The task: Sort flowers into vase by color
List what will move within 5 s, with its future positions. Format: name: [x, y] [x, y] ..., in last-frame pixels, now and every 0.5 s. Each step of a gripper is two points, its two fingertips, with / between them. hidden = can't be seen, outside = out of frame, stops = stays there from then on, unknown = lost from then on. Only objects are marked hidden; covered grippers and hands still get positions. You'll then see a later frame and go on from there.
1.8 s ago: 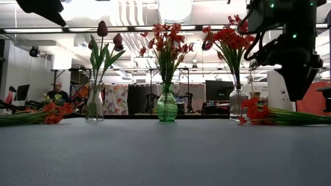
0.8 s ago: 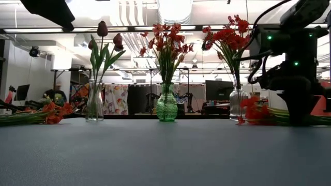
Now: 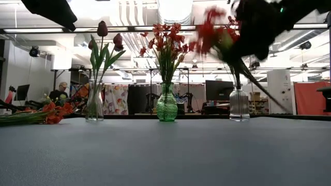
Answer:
red flower bunch: [229, 48] [249, 15] [241, 18] [233, 20] [225, 23] [219, 27] [216, 29] [216, 31] [217, 33] stops
red flower bunch: [231, 48] [231, 48] [231, 48] [231, 48] [231, 49] [233, 50] [234, 51] [234, 51] [235, 52] [239, 52] [243, 52]
robot's left gripper: [75, 29]/[76, 22] [78, 25]/[80, 19] [81, 22]/[83, 17] stops
robot's right gripper: [225, 60]/[225, 60] [245, 22]/[246, 22] [230, 16]/[231, 16] [225, 18]/[226, 19] [221, 26]/[222, 26] [217, 35]/[217, 35] [213, 36]/[213, 36] [212, 40]/[213, 39] [213, 42]/[214, 42] [219, 44]/[220, 43] [217, 44]/[218, 44]

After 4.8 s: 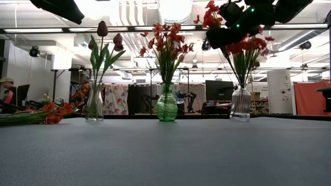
red flower bunch: [218, 34] [219, 34] [219, 33] [219, 33] [218, 33] [218, 33] [220, 31] [221, 30] [221, 29] [221, 28] [220, 26]
red flower bunch: [245, 52] [241, 52] [239, 52] [239, 52] [238, 52] [238, 52] [239, 51] [239, 51] [239, 50] [238, 50] [236, 49]
robot's right gripper: [218, 44]/[219, 44] [216, 44]/[217, 43] [217, 44]/[218, 43] [217, 44]/[218, 43] [215, 44]/[220, 43] [217, 42]/[221, 41] [220, 38]/[220, 38] [220, 40]/[220, 40] [220, 36]/[220, 36] [218, 40]/[219, 40] [217, 33]/[217, 33]

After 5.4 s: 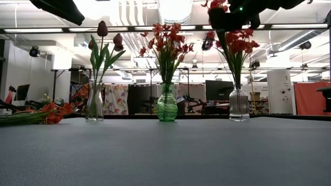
red flower bunch: [220, 22] [219, 11] [217, 6] [238, 8] [248, 9] [253, 9] [253, 9] [250, 9] [245, 9] [242, 9] [242, 9]
robot's left gripper: [81, 23]/[83, 20] [82, 22]/[84, 19] [108, 1]/outside outside [201, 11]/[213, 9] [218, 54]/[237, 55] [229, 80]/[247, 83] [234, 92]/[251, 94] [236, 97]/[252, 98] [231, 96]/[247, 98] [219, 97]/[241, 101]
robot's right gripper: [218, 31]/[218, 31] [216, 20]/[216, 20] outside outside outside outside outside outside outside outside outside

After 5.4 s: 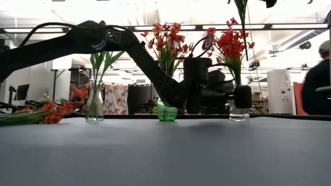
red flower bunch: [242, 9] [242, 9] [242, 9] [242, 9] [243, 12] [243, 13] [244, 14] [247, 17] [251, 19] [254, 16] [245, 10]
robot's left gripper: [227, 100]/[248, 98] [233, 97]/[254, 95] [234, 98]/[255, 95] [234, 98]/[253, 95] [234, 99]/[249, 97] [233, 101]/[248, 100] [237, 98]/[252, 97] [237, 101]/[252, 101] [235, 108]/[250, 110] [226, 98]/[239, 102] [218, 20]/[228, 11]
robot's right gripper: outside outside outside outside [238, 7]/[238, 7] [240, 12]/[240, 12] [240, 13]/[240, 14] [242, 18]/[242, 18] [248, 21]/[248, 21] [250, 18]/[250, 18] [237, 3]/[237, 3]

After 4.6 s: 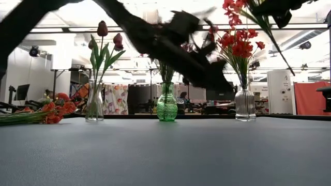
red flower bunch: [254, 14] [242, 9] [237, 8] [236, 8] [227, 8] [216, 9] [200, 7] [186, 5] [180, 9] [177, 12] [175, 12]
robot's left gripper: [223, 90]/[234, 92] [221, 20]/[231, 11] [239, 21]/[250, 13] [242, 18]/[245, 16] [239, 25]/[240, 25] [225, 24]/[225, 24] [206, 7]/[206, 7] [190, 4]/[190, 4] [186, 22]/[186, 22] [181, 29]/[182, 29] [180, 27]/[180, 27]
robot's right gripper: [252, 15]/[252, 15] [233, 2]/[233, 2] outside outside outside/[228, 2] [246, 4]/[245, 13] [259, 49]/[260, 55] [248, 74]/[256, 80] [251, 87]/[262, 89] [250, 92]/[263, 91] [243, 97]/[259, 97]

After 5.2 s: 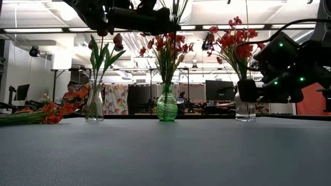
red flower bunch: [175, 12] [175, 12] [175, 11] [175, 11] [175, 11] [176, 12] [179, 8] [192, 6] [209, 9] [214, 15] [217, 21]
robot's left gripper: [180, 28]/[180, 28] [180, 28]/[180, 28] [180, 26]/[181, 26] [180, 26]/[181, 26] [180, 26]/[181, 26] [181, 27]/[181, 27] [188, 12]/[188, 12] [198, 5]/[198, 5] [220, 24]/[220, 24] [226, 29]/[226, 29] [232, 34]/[232, 34]
robot's right gripper: [243, 100]/[260, 100] [241, 101]/[260, 102] [241, 108]/[260, 107] [240, 112]/[259, 110] [238, 111]/[257, 110] [239, 114]/[255, 114] stops

